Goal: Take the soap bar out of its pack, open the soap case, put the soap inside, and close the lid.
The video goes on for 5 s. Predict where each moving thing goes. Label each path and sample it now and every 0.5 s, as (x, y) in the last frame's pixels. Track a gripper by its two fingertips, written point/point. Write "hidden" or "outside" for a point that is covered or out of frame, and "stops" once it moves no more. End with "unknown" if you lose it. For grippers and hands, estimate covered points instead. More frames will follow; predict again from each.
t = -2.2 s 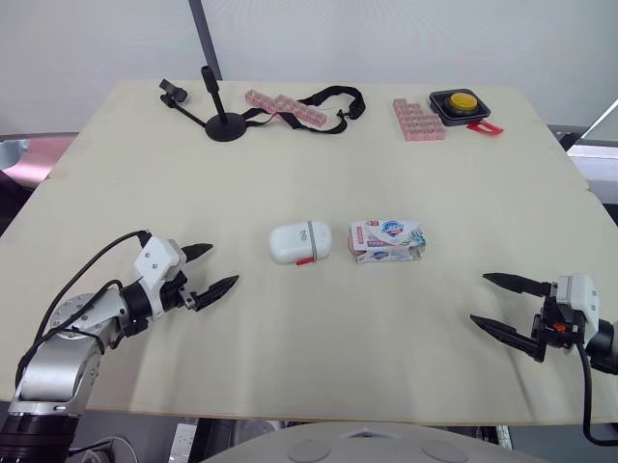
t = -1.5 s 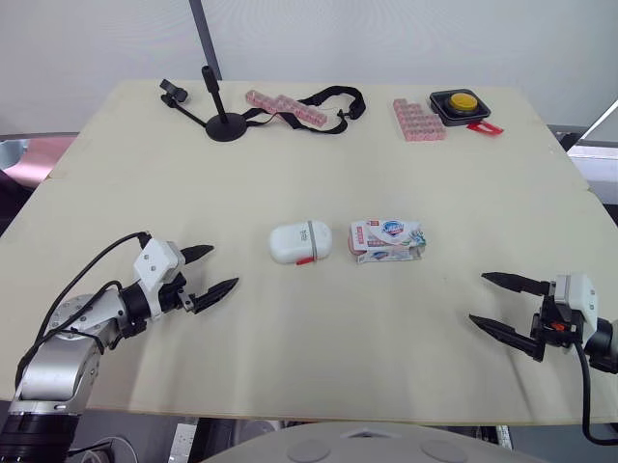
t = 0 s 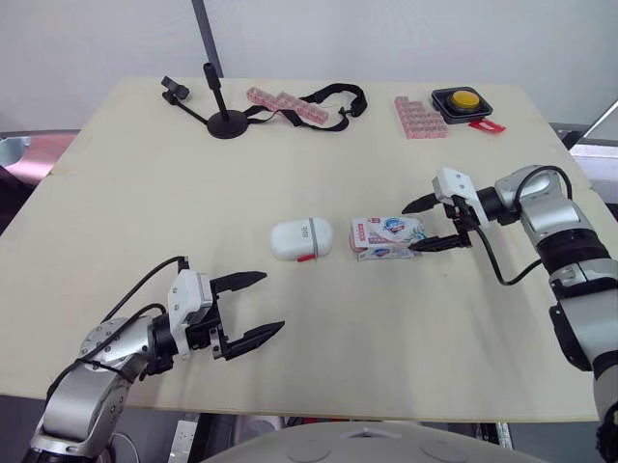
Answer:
printed cardboard soap pack: (387, 240) (387, 240) (387, 240) (385, 240) (383, 239) (384, 246) (389, 249) (395, 246) (428, 235) (490, 204) (530, 202)
pink soap bar: (375, 241) (375, 241) (374, 241) (372, 241) (371, 241) (371, 249) (374, 253) (379, 251) stops
right gripper: (402, 212)/(408, 248) (404, 216)/(408, 255) (406, 220)/(407, 255) (407, 222)/(404, 249) (405, 218)/(402, 246) (407, 224)/(405, 247) (414, 225)/(412, 245) (421, 218)/(419, 238) (457, 208)/(452, 229) (519, 196)/(512, 210) (549, 208)/(542, 213)

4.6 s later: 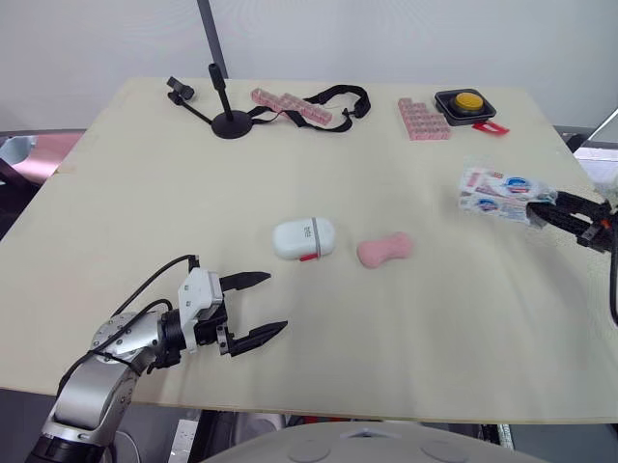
printed cardboard soap pack: (505, 196) (536, 204) (524, 209) (521, 210) (520, 210) (523, 211) (526, 213) (527, 213) (527, 213) (527, 213) (532, 215)
white soap case lid: (323, 238) (323, 238) (323, 238) (323, 238) (323, 238) (323, 239) (324, 239) (328, 239) (332, 238) stops
left gripper: (270, 276)/(288, 322) (268, 275)/(286, 320) (272, 277)/(289, 325) (281, 279)/(295, 333) (283, 276)/(297, 329) (272, 250)/(288, 297) (262, 224)/(278, 265) (269, 212)/(281, 251) (286, 212)/(292, 250) (297, 216)/(301, 256) (304, 220)/(307, 259)
right gripper: (534, 193)/(527, 205) (552, 211)/(546, 215) (541, 218)/(533, 220) (548, 222)/(525, 221) (560, 223)/(517, 236) (495, 239)/(470, 268) (430, 254)/(423, 300) (421, 256)/(418, 304) (447, 255)/(437, 297) (459, 259)/(447, 298) (459, 263)/(447, 303)

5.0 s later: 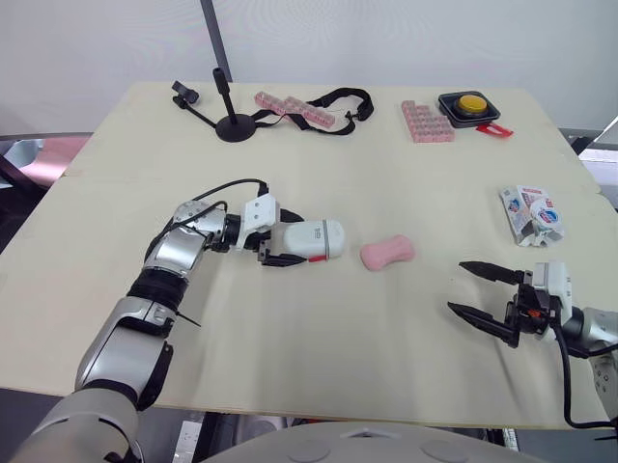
printed cardboard soap pack: (532, 215) (532, 215) (532, 215) (540, 219) (547, 222) stops
white soap case body: (306, 241) (307, 241) (308, 242) (316, 254) (327, 261) (331, 261) (332, 259) (331, 254) (329, 255) (322, 254) (317, 254)
white soap case lid: (336, 238) (336, 238) (338, 239) (353, 252) (368, 261) (372, 262) (373, 260) (372, 255) (382, 252) (430, 236) (472, 223)
left gripper: (304, 220)/(307, 259) (306, 220)/(309, 260) (307, 220)/(310, 260) (318, 229)/(319, 276) (330, 234)/(329, 285) (334, 233)/(333, 285) (335, 231)/(334, 282) (334, 226)/(333, 278) (332, 227)/(332, 279) (322, 229)/(324, 278) (314, 231)/(319, 278)
right gripper: (459, 263)/(447, 303) (459, 263)/(447, 303) (452, 260)/(443, 302) (422, 258)/(419, 296) (389, 258)/(376, 276) (381, 257)/(363, 270) (377, 256)/(358, 268) (367, 258)/(357, 265) (377, 256)/(367, 264) (424, 241)/(416, 250) (467, 228)/(459, 239)

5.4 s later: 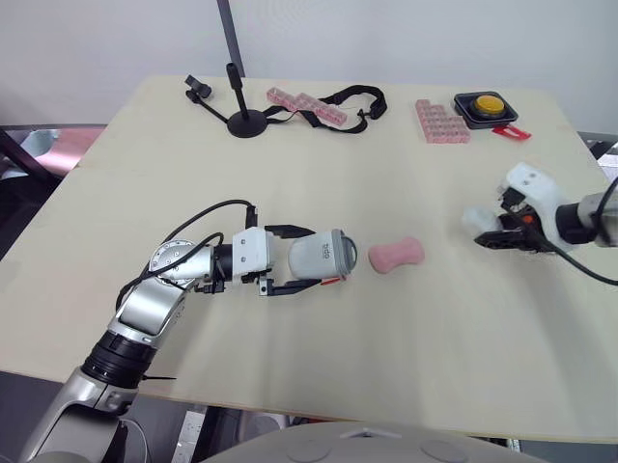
printed cardboard soap pack: hidden (547, 223) (547, 223) (544, 220) (540, 217) (533, 214) stops
white soap case body: (318, 257) (318, 258) (320, 258) (315, 259) (313, 267) (315, 282) (316, 289) (316, 286) (314, 289) (301, 290) (282, 289)
white soap case lid: (481, 224) (476, 241) (470, 246) (470, 246) (467, 245) (462, 243) stops
grey ribbed soap tray: (328, 257) (328, 258) (329, 258) (324, 260) (322, 268) (322, 284) (323, 292) (324, 290) (335, 297) stops
left gripper: (316, 232)/(321, 281) (315, 234)/(322, 282) (317, 233)/(323, 282) (312, 236)/(319, 283) (311, 244)/(315, 289) (315, 258)/(312, 303) (318, 265)/(310, 309) (320, 263)/(308, 305) (318, 265)/(306, 307) (305, 265)/(293, 308) (288, 264)/(274, 308)
right gripper: (483, 224)/(474, 240) (479, 239)/(468, 258) (484, 239)/(463, 260) (452, 254)/(444, 295) (428, 267)/(429, 320) (418, 277)/(421, 332) (410, 283)/(415, 339) (408, 284)/(413, 339) (408, 282)/(412, 337) (409, 279)/(412, 334) (414, 280)/(416, 331)

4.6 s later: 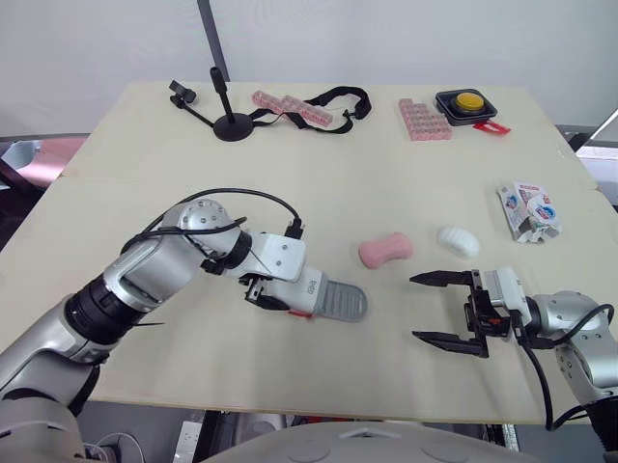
white soap case body: (297, 290) (278, 288) (271, 283) (268, 285) (267, 286) stops
left gripper: (302, 265)/(290, 308) (285, 264)/(270, 309) (278, 258)/(266, 302) (278, 261)/(264, 309) (259, 266)/(253, 316) (241, 271)/(243, 323) (228, 276)/(237, 331) (241, 284)/(250, 341) (254, 292)/(263, 350) (262, 294)/(272, 353) (262, 288)/(273, 345)
right gripper: (409, 279)/(412, 333) (415, 280)/(417, 331) (417, 281)/(419, 333) (418, 280)/(420, 333) (421, 269)/(423, 321) (424, 258)/(427, 309) (422, 248)/(427, 297) (401, 243)/(412, 287) (381, 237)/(398, 277) (369, 235)/(387, 269) (368, 238)/(380, 266)

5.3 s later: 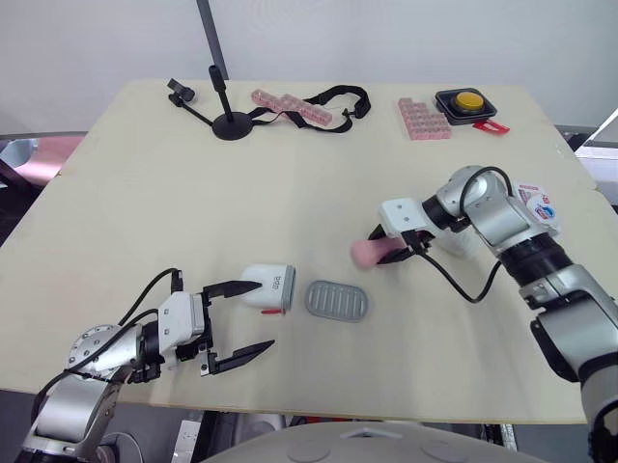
pink soap bar: (379, 250) (359, 269) (340, 288) (333, 296) (334, 297) stops
left gripper: (262, 285)/(274, 340) (263, 276)/(274, 330) (265, 267)/(273, 320) (256, 270)/(263, 323) (239, 276)/(247, 329) (236, 274)/(245, 327) (240, 271)/(249, 324) (244, 264)/(251, 317) (248, 254)/(247, 306) (262, 259)/(253, 308) (269, 265)/(260, 313)
right gripper: (368, 239)/(377, 263) (352, 258)/(354, 283) (336, 277)/(332, 304) (331, 284)/(324, 310) (331, 284)/(324, 311) (333, 270)/(328, 309) (354, 260)/(352, 308) (424, 283)/(425, 334) stops

